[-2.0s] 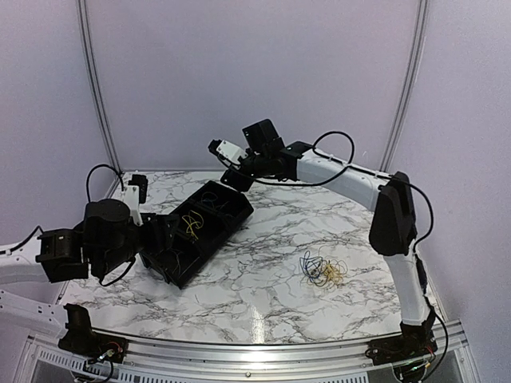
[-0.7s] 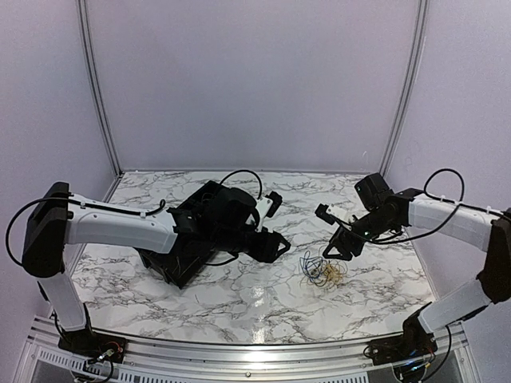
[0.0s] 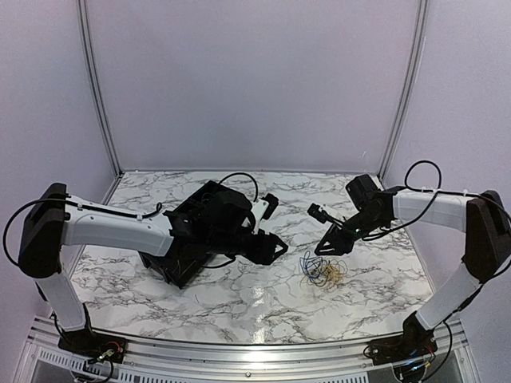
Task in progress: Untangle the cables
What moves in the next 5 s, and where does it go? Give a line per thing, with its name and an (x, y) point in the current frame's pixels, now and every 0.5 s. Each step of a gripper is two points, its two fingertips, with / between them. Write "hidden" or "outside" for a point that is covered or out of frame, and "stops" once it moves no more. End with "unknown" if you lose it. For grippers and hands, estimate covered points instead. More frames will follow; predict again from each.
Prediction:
yellow cable: (329, 272) (318, 248) (320, 219) (346, 148) (372, 105) (357, 123) (306, 148) (256, 154) (235, 163) (224, 182) (205, 181)
long yellow cable with dark band: (327, 273) (315, 256) (318, 248) (320, 261) (320, 270) (317, 273) stops
yellow cable: (331, 274) (315, 259) (316, 244) (320, 258) (321, 268) (319, 271) stops
black cable: (318, 269) (305, 257) (309, 247) (312, 261) (313, 268) (309, 270) stops
blue cable: (312, 268) (300, 263) (296, 263) (308, 270) stops
robot's left gripper: (270, 241)/(286, 248) (292, 226)/(309, 233) (313, 239)/(321, 243) (327, 241)/(329, 242) (301, 280)/(306, 282) (291, 231)/(305, 239) (237, 207)/(253, 212) (178, 207)/(196, 205) (139, 206)/(155, 200) (132, 209)/(150, 205) (117, 204)/(136, 197)
robot's right gripper: (316, 252)/(319, 248) (317, 213)/(317, 213) (316, 186)/(316, 185) (339, 69)/(339, 69) outside (355, 53)/(355, 53) (315, 82)/(315, 82) (254, 89)/(254, 89) (221, 110)/(221, 110) (212, 128)/(212, 128) (188, 90)/(188, 90)

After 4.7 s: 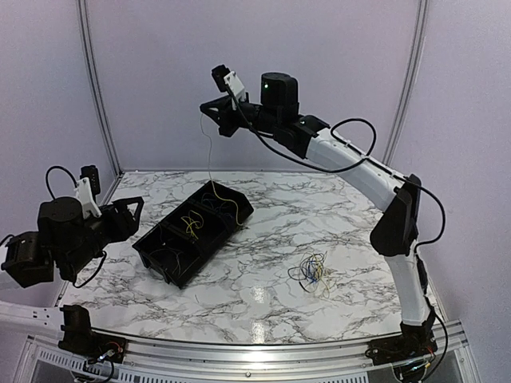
yellow cable: (216, 174) (199, 185) (191, 199) (192, 213) (193, 222) (192, 223) (192, 222) hidden hidden hidden hidden
robot's left gripper: (124, 206)/(142, 200) (118, 204)/(136, 198) (116, 207)/(134, 201) (112, 213)/(129, 207) (112, 216)/(129, 210) (115, 220)/(132, 214) (123, 223)/(141, 219) (133, 220)/(160, 220) (203, 214)/(231, 224) (243, 223)/(269, 232) (244, 225)/(269, 233)
robot's right gripper: (202, 109)/(202, 109) (184, 100)/(184, 100) (179, 138)/(179, 138) (193, 203)/(193, 203) (188, 219)/(188, 219) (194, 217)/(194, 217) (203, 227)/(203, 227) (206, 190)/(214, 179) (287, 208)/(291, 200) (313, 242)/(315, 232) (310, 253)/(311, 249)

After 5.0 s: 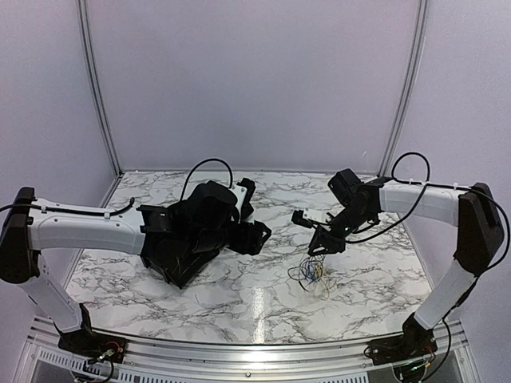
long yellow cable with dark band: (316, 273) (311, 258) (306, 214) (323, 155) (345, 136) (340, 203) (329, 275) (320, 297) (313, 301) (313, 299) (307, 239)
yellow cable: (318, 272) (314, 271) (306, 261) (303, 263) (302, 267) (299, 263) (296, 261) stops
black cable: (307, 271) (304, 268) (299, 262) (299, 267) (304, 273) (301, 272) (297, 271) (297, 272) stops
blue cable: (311, 272) (307, 270) (298, 266) (297, 273) (295, 277) (288, 277) (283, 279) stops
robot's left gripper: (244, 225)/(270, 233) (251, 220)/(276, 227) (294, 219)/(315, 226) (311, 255)/(318, 258) (307, 264)/(314, 266) (302, 259)/(305, 260) (302, 258)/(304, 259) (301, 260)/(304, 261) (300, 260)/(303, 261) (299, 261)/(303, 262) (295, 259)/(301, 260)
robot's right gripper: (310, 253)/(311, 248) (305, 218)/(305, 218) (298, 151)/(298, 151) (345, 17)/(345, 17) outside (401, 105)/(401, 105) (369, 205)/(380, 186) (346, 279)/(338, 254) (326, 260)/(329, 241) (319, 260)/(328, 244) (313, 215)/(313, 215)

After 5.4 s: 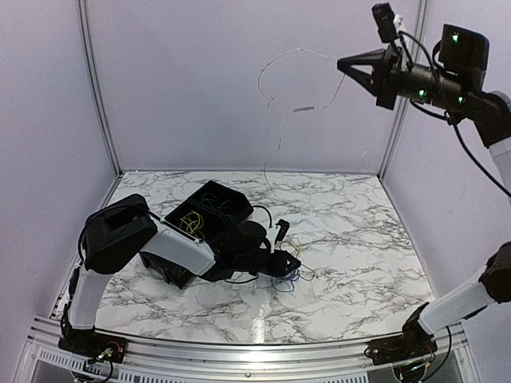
long yellow cable with dark band: (291, 116) (287, 116) (276, 120) (245, 136) (214, 152) (194, 167) (187, 180) (191, 198) (196, 215) (196, 224) (193, 223)
yellow cable: (291, 251) (285, 253) (278, 258) (267, 273) (255, 289) (252, 293) stops
black cable: (297, 272) (295, 268) (293, 264) (293, 262) stops
robot's left gripper: (294, 264)/(299, 264) (288, 267)/(297, 270) (267, 228)/(281, 231) (232, 238)/(245, 241) (202, 273)/(213, 277) (178, 278)/(190, 280) (170, 279)/(181, 280) (167, 279)/(179, 280) (165, 278)/(177, 278) (164, 280)/(176, 280) (165, 275)/(183, 274)
robot's right gripper: (338, 65)/(338, 65) (333, 32)/(333, 32) (314, 58)/(314, 58) (289, 66)/(289, 66) (234, 86)/(234, 86) (202, 110)/(202, 109) (195, 133)/(195, 133) (193, 158)/(193, 158) (206, 196)/(206, 196) (199, 213)/(199, 213) (207, 218)/(207, 218)

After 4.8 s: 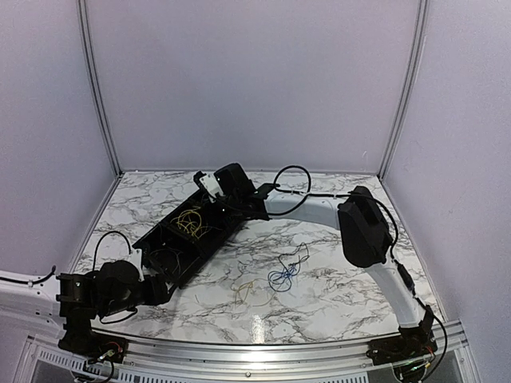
yellow cable: (252, 293) (252, 293) (252, 293) (252, 293) (252, 293) (245, 283) (235, 255) (235, 214) (217, 202) (202, 214) (203, 225)
robot's left gripper: (162, 282)/(178, 281) (151, 233)/(183, 231) (129, 183)/(155, 180) (214, 266)/(228, 271) (225, 297)/(239, 299) (230, 292)/(237, 293) (224, 235)/(225, 235) (221, 190)/(221, 190) (196, 170)/(197, 170) (183, 181)/(184, 181) (190, 208)/(190, 208)
robot's right gripper: (203, 212)/(203, 212) (206, 213)/(213, 208) (241, 189)/(251, 179) (288, 267)/(289, 248) (276, 282)/(273, 261) (261, 284)/(260, 280) (269, 272)/(269, 272) (285, 275)/(283, 263) (307, 248)/(306, 234) (316, 242)/(316, 228) (319, 240)/(319, 226)

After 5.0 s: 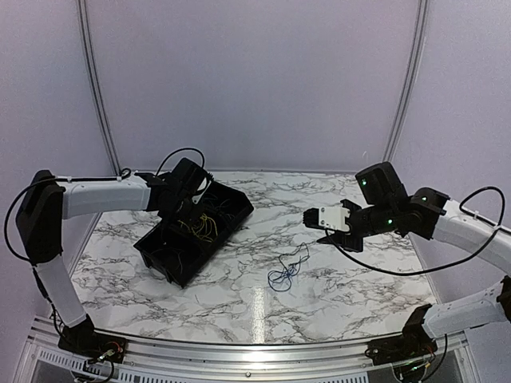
black cable: (293, 259) (293, 259) (293, 259) (293, 256) (291, 238) (289, 221) (294, 175) (306, 95) (292, 134) (291, 167) (284, 161)
blue cable: (282, 278) (282, 278) (282, 278) (282, 276) (283, 261) (284, 247) (282, 244) (278, 261) stops
robot's left gripper: (190, 210)/(191, 210) (196, 225)/(196, 225) (183, 208)/(197, 215) (180, 201)/(199, 205) (222, 212)/(242, 217) (269, 207)/(288, 210) (288, 222)/(297, 223) (289, 244)/(296, 246) (275, 219)/(288, 221) (238, 191)/(256, 196) (255, 182)/(277, 189)
robot's right gripper: (319, 241)/(319, 226) (323, 246)/(326, 225) (310, 247)/(315, 233) (299, 251)/(306, 242) (299, 229)/(299, 229) (297, 201)/(297, 201) (301, 145)/(301, 145) (338, 48)/(338, 48) (322, 98)/(322, 98) (317, 123)/(317, 123) (318, 122)/(318, 122)

